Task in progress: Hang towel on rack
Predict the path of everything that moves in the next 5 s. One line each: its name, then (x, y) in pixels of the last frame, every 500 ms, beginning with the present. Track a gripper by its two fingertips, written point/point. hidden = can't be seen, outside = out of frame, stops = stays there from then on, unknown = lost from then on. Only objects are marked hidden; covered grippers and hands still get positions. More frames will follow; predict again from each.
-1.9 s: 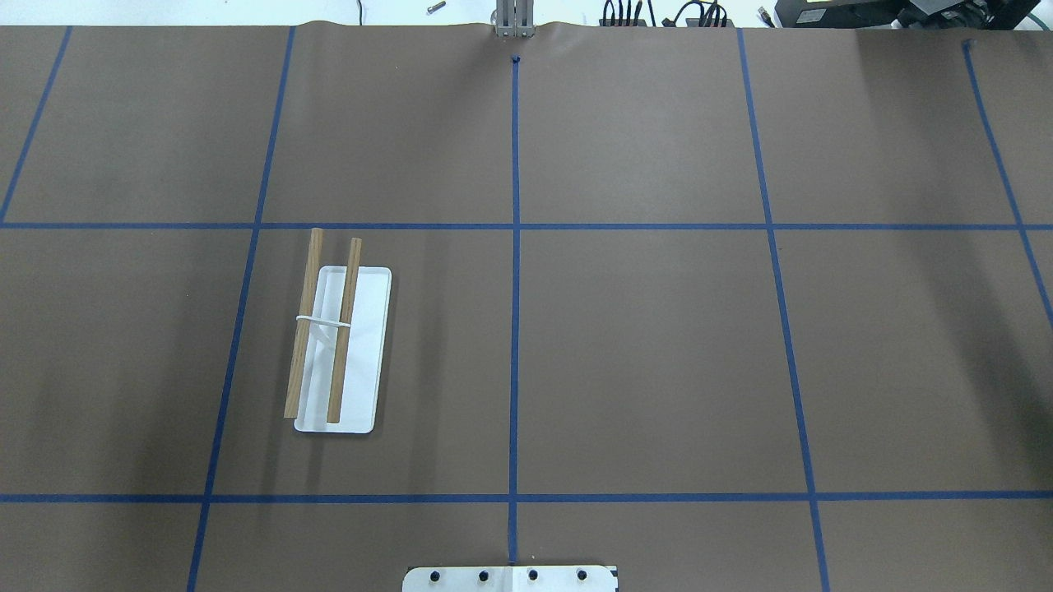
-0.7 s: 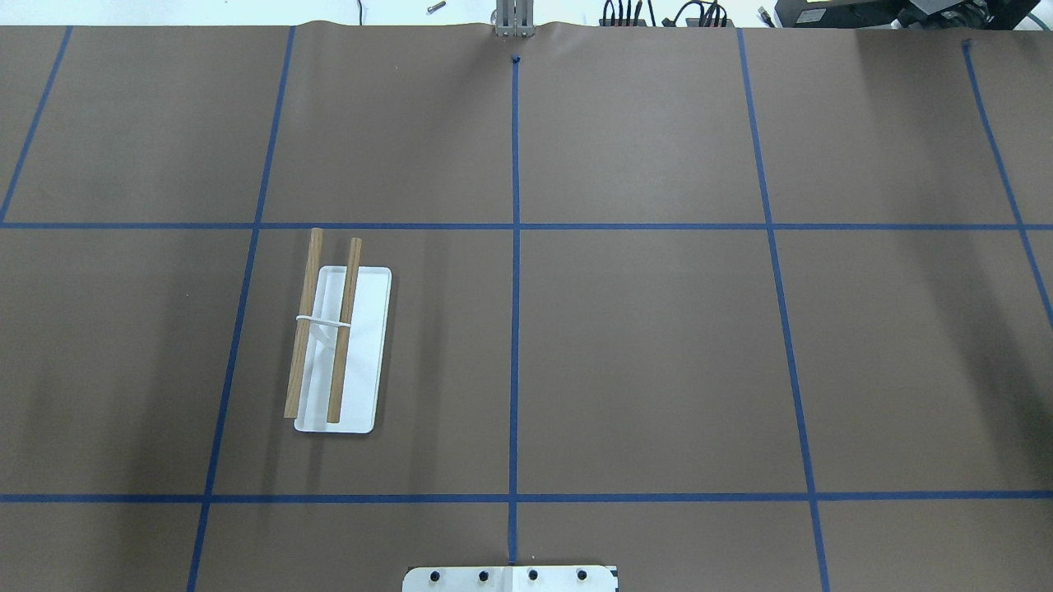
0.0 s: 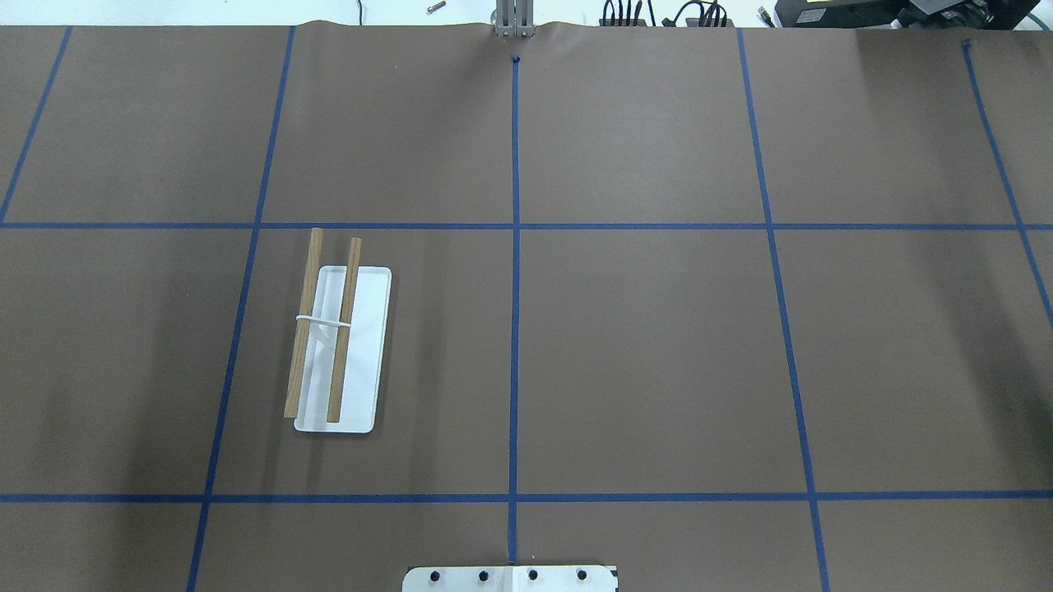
grey towel: hidden hidden hidden hidden hidden hidden (1042, 255) (974, 181) (833, 131) (715, 112) (620, 101)
robot's left gripper: outside outside outside outside outside outside outside outside outside/(6, 75) (158, 83)/(206, 41) (328, 119)/(371, 67)
robot's right gripper: outside outside outside outside outside outside outside (1032, 131)/(1033, 132) (855, 73)/(856, 74) (727, 45)/(727, 46) (638, 48)/(639, 49)

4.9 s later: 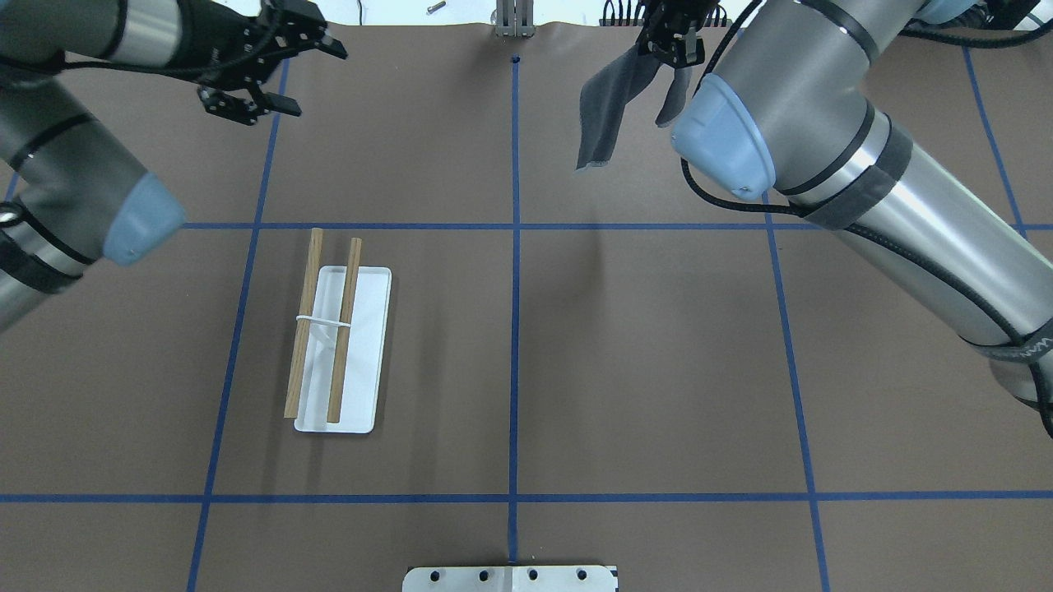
grey towel: (625, 102) (597, 98) (574, 95) (572, 95) (571, 94) (571, 94) (569, 97) (561, 103) (553, 109) (546, 123) (521, 151)
robot's left gripper: (301, 109)/(344, 58) (422, 171)/(467, 122) (460, 166)/(502, 112) (477, 168)/(513, 107) (486, 175)/(512, 107) (472, 153)/(519, 118) (473, 139)/(529, 133) (472, 142)/(531, 150) (476, 147)/(527, 154) (506, 148)/(511, 148) (486, 154)/(487, 154)
robot's right gripper: (649, 47)/(649, 49) (608, 46)/(608, 47) (593, 49)/(593, 51) (590, 48)/(590, 50) (588, 46)/(588, 47) (587, 45)/(586, 46) (583, 49)/(583, 50) (569, 61)/(569, 62) (560, 67)/(559, 68) (558, 72)/(558, 74) (567, 59)/(568, 96)

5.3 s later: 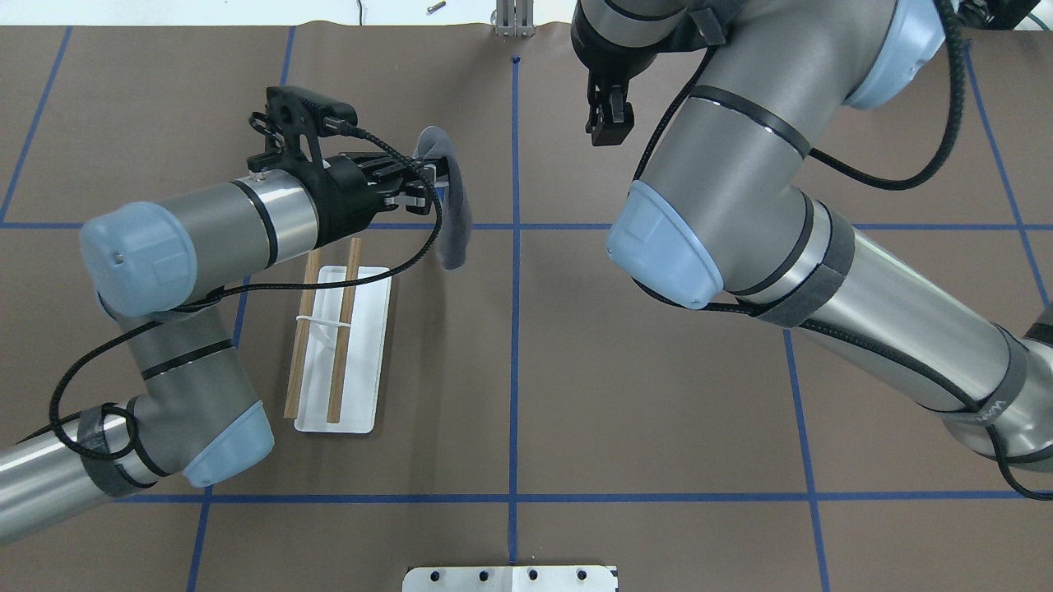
grey towel: (444, 197) (428, 199) (386, 211) (365, 219) (351, 226) (314, 252) (319, 262) (334, 269) (328, 286) (322, 290) (315, 292)
robot's left gripper: (442, 163)/(443, 163) (396, 167)/(397, 167) (363, 178)/(365, 179) (332, 194)/(333, 195) (306, 204)/(307, 205) (233, 240)/(234, 241) (230, 257)/(231, 258) (279, 255)/(280, 256) (255, 278)/(255, 279) (237, 285)/(238, 286) (224, 290)/(225, 292)
robot's right gripper: (593, 53)/(598, 126) (608, 62)/(618, 141) (610, 64)/(621, 143) (618, 72)/(629, 150) (649, 99)/(675, 172) (702, 134)/(754, 190) (745, 153)/(805, 199) (751, 158)/(812, 203) (762, 171)/(826, 209) stops

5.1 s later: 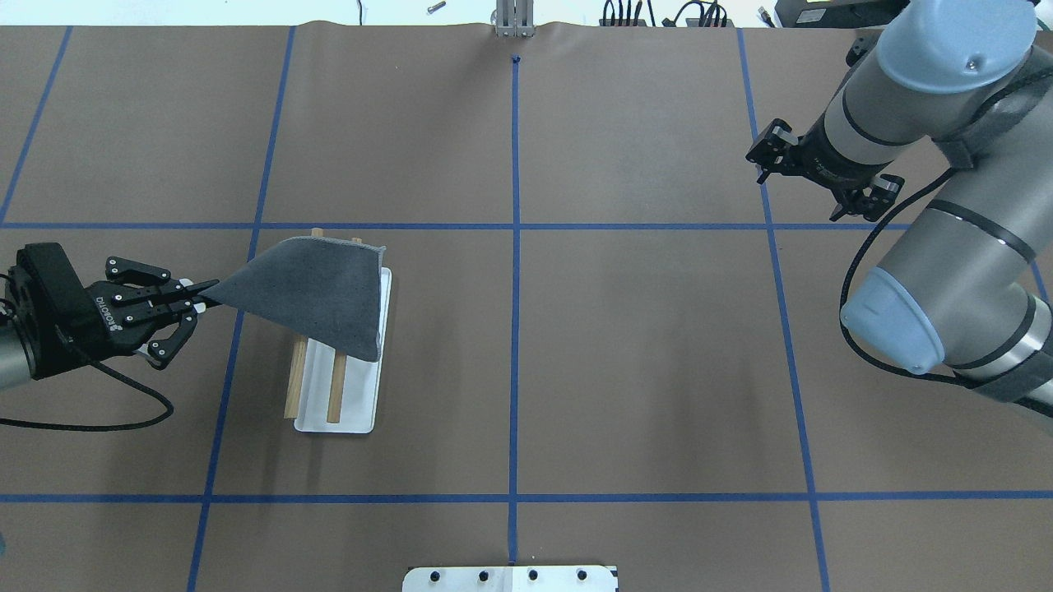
grey towel: (314, 293) (325, 293) (335, 294) stops
robot's left gripper: (223, 289)/(225, 293) (203, 266)/(233, 316) (177, 272)/(211, 332) (132, 254)/(175, 300) (64, 210)/(122, 235) outside/(59, 200) outside/(26, 200) outside/(20, 210) outside/(15, 210) outside outside
robot's right gripper: (765, 178)/(832, 211) (764, 176)/(830, 209) (766, 174)/(832, 208) (775, 169)/(842, 200) (799, 151)/(870, 176) (822, 150)/(896, 167) (913, 165)/(990, 164) (990, 209)/outside (1034, 233)/outside (1045, 241)/outside outside

